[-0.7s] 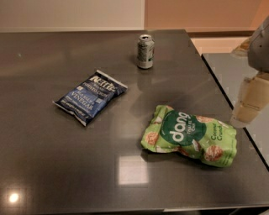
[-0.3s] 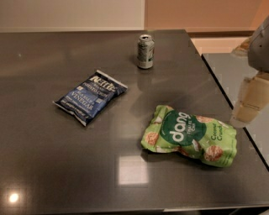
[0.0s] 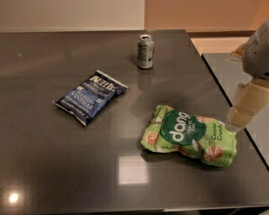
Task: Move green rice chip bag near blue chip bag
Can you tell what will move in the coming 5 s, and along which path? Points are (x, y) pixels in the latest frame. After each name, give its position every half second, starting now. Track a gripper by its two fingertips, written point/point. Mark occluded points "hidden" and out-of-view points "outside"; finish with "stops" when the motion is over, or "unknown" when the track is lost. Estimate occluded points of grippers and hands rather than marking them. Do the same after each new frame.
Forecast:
green rice chip bag: (190, 136) (190, 136) (190, 136) (190, 136) (190, 136) (189, 132) (187, 128) (169, 114) (150, 100) (135, 88) (131, 84)
robot gripper: (232, 129)/(228, 59) (216, 136)/(211, 69) (200, 147)/(194, 83) (188, 159)/(182, 96) (187, 168)/(180, 105) (184, 155)/(180, 113) (182, 142)/(181, 122) (164, 126)/(164, 108) (146, 110)/(148, 94) (131, 96)/(134, 82) (128, 93)/(131, 79)

